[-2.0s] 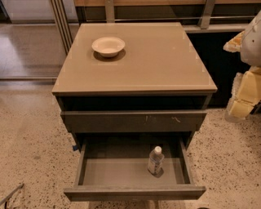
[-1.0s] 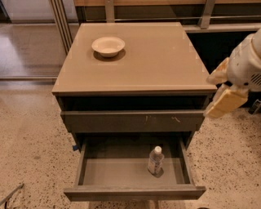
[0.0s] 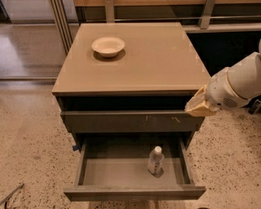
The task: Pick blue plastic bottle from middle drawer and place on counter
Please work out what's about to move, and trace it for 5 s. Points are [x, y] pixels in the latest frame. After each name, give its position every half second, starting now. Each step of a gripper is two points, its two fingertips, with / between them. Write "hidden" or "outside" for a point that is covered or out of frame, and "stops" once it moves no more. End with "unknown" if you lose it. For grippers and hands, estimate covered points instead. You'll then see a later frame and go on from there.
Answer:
robot gripper: [186, 107]/[185, 111] [182, 119]/[181, 123] [179, 131]/[178, 136] [174, 138]/[173, 142] [173, 142]/[172, 151] [174, 143]/[172, 161] [175, 145]/[172, 172] [171, 144]/[167, 174] [168, 143]/[162, 176] [164, 143]/[158, 176] [160, 145]/[155, 171]

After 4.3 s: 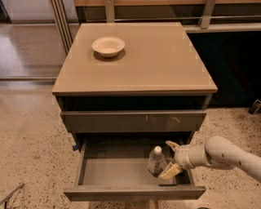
clear plastic water bottle: [156, 161] [156, 161] [155, 161] [156, 160] [159, 154] [161, 148] [164, 136] [168, 119] [174, 91] [177, 82] [178, 75]
robot gripper: [166, 142]/[159, 177] [161, 145]/[156, 173] [157, 147]/[153, 169] [154, 147]/[152, 164] [157, 141]/[154, 158] [160, 135]/[157, 151] [164, 120]/[160, 138] [169, 101]/[163, 120] [178, 71]/[169, 89] [180, 63]/[171, 81] [181, 56]/[172, 73]

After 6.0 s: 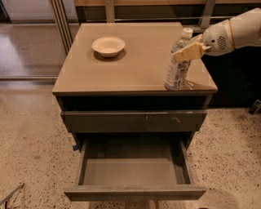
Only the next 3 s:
clear plastic water bottle: [179, 60] [178, 57] [177, 56] [174, 55] stops
robot gripper: [181, 44]/[173, 57] [180, 42]/[172, 55] [179, 40]/[171, 54] [174, 40]/[167, 53] [173, 40]/[166, 53] [173, 40]/[166, 54] [174, 41]/[166, 57]

